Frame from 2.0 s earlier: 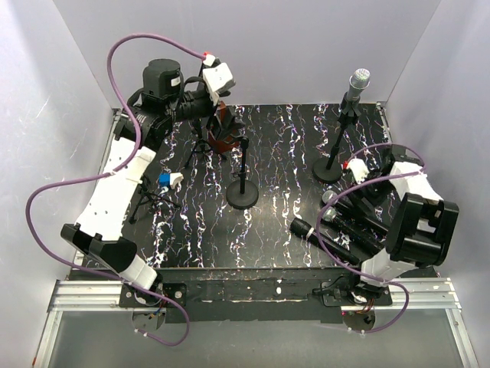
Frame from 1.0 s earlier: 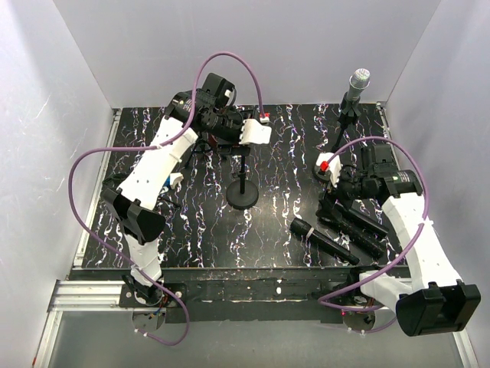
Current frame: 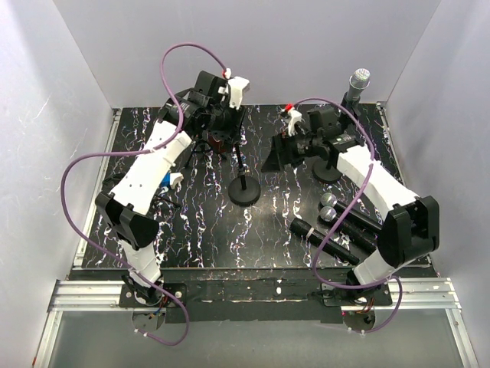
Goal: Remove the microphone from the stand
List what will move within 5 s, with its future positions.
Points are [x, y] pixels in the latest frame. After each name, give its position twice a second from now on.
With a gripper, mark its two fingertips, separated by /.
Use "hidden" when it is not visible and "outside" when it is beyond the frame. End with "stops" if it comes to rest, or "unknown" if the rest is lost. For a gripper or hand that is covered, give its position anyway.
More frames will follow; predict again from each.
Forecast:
black round-base stand: [242, 172] [243, 169] [244, 169] [244, 169] [245, 171] [246, 173] [252, 175] [260, 178] stops
robot's left gripper: [231, 137]/[237, 139] [221, 131]/[245, 131] [211, 110]/[225, 128] [228, 128]/[228, 155] [257, 126]/[255, 151] [256, 131]/[254, 152] [247, 124]/[251, 141] [232, 124]/[244, 134] [229, 131]/[241, 140] stops
robot's right gripper: [261, 169]/[275, 163] [249, 172]/[263, 168] [261, 165]/[276, 163] [263, 170]/[278, 167] [264, 171]/[278, 168] [267, 170]/[281, 168] [268, 171]/[282, 168] [265, 170]/[276, 168] [259, 167]/[266, 166] [255, 168]/[260, 167] [255, 170]/[256, 169]

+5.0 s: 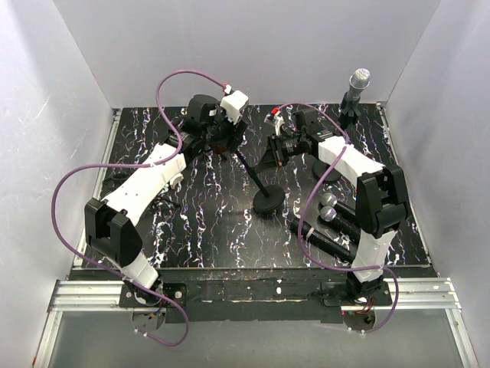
robot's left gripper: [230, 132]/[242, 141] [236, 135]/[247, 143] [236, 135]/[247, 143] [237, 135]/[248, 143] [239, 135]/[249, 143] stops
robot's right gripper: [255, 170]/[256, 169] [260, 175]/[260, 172] [259, 174]/[259, 170] [265, 175]/[271, 150] [259, 172]/[266, 171] [258, 174]/[262, 175] [260, 175]/[261, 175] [262, 179]/[262, 174] [264, 177]/[267, 157] [262, 153]/[272, 144] [261, 166]/[268, 167]

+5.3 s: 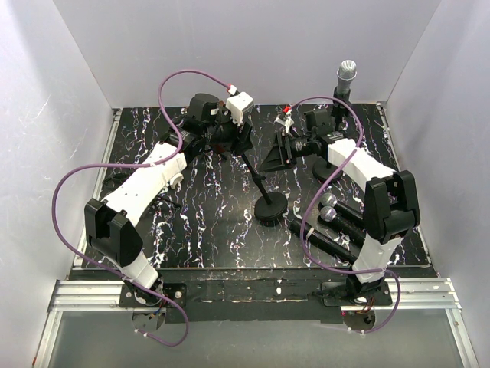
silver-headed microphone: [345, 81] [362, 89] [358, 88] stops
robot's right gripper: [259, 168]/[265, 170] [265, 170]/[273, 168] [258, 179]/[265, 179] [257, 179]/[261, 180] [256, 180]/[258, 173] [259, 179]/[261, 162] [255, 182]/[259, 170] [255, 182]/[258, 176] [259, 184]/[259, 183] [252, 182]/[251, 175] [260, 174]/[265, 149]

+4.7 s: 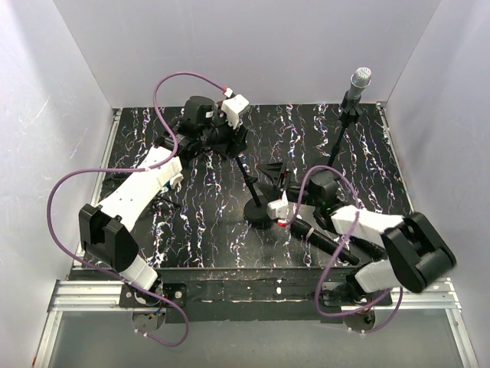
black round-base stand: [252, 187] [252, 187] [252, 187] [252, 187] [252, 186] [251, 184] [255, 178] [265, 170] [268, 174] [266, 182] [266, 186]
robot's left gripper: [236, 138]/[246, 148] [236, 138]/[246, 147] [237, 138]/[247, 147] [237, 138]/[247, 147] [236, 139]/[246, 148] [235, 136]/[245, 146] [239, 128]/[249, 138] [246, 115]/[254, 128] [264, 127]/[272, 142] [279, 121]/[290, 145] [273, 130]/[285, 152]
robot's right gripper: [257, 184]/[258, 165] [260, 176]/[267, 163] [253, 181]/[260, 180] [252, 181]/[256, 182] [253, 182]/[253, 182] [252, 173]/[252, 173] [262, 169]/[267, 153] [282, 158]/[294, 144] [293, 165]/[307, 151] [301, 177]/[317, 165] [290, 181]/[305, 166]

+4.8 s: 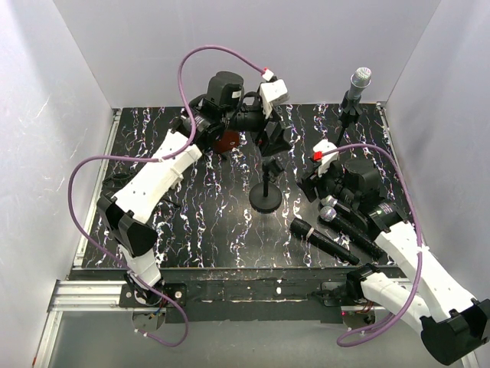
black round-base stand: [266, 186] [266, 186] [266, 186] [269, 183] [271, 172] [264, 149] [258, 139] stops
black round-base stand: [336, 146] [336, 146] [336, 146] [336, 146] [336, 146] [336, 146] [336, 146] [336, 146] [332, 147] [322, 151] [301, 157]
silver-headed microphone: [357, 87] [357, 87] [357, 87] [357, 87] [357, 87] [357, 87] [357, 87] [357, 87] [353, 87] [344, 88] [326, 90]
robot's left gripper: [280, 123]/[290, 147] [265, 149]/[274, 172] [270, 164]/[271, 185] [271, 170]/[271, 182] [276, 161]/[277, 166] [264, 125]/[268, 132] [266, 112]/[277, 130] [310, 108]/[319, 129] [305, 103]/[314, 126] [302, 108]/[312, 130] [288, 114]/[300, 136]
robot's right gripper: [297, 182]/[313, 168] [287, 182]/[301, 168] [290, 186]/[304, 171] [290, 185]/[303, 172] [302, 163]/[318, 150] [334, 145]/[354, 141] [342, 131]/[364, 128] [344, 110]/[367, 108] [345, 89]/[367, 87] [346, 88]/[357, 87] [306, 100]/[318, 100]

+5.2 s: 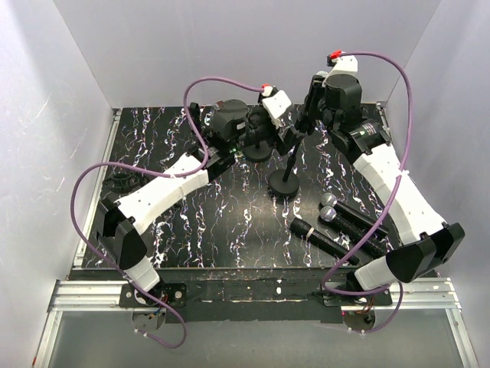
black round-base stand: [290, 161] [281, 169] [281, 169] [278, 167] [275, 165] [275, 166] [272, 169] [261, 173] [256, 174] stops
silver-headed microphone: [317, 92] hidden [310, 98] [297, 98] [295, 107] [289, 105] [283, 102] [270, 109] [265, 111] [267, 109] [268, 107]
robot's left gripper: [288, 112]/[303, 134] [291, 116]/[305, 128] [292, 121]/[303, 130] [272, 125]/[272, 126] [273, 134]/[273, 135] [268, 133]/[268, 134] [257, 120]/[267, 142] [255, 127]/[266, 146] [253, 131]/[263, 148] [253, 130]/[264, 147] [259, 135]/[262, 140]
robot's right gripper: [307, 98]/[320, 99] [302, 104]/[315, 106] [293, 104]/[315, 109] [297, 113]/[319, 111] [286, 130]/[302, 116] [281, 111]/[292, 93] [265, 106]/[274, 93] [253, 113]/[265, 101] [258, 111]/[272, 99] stops

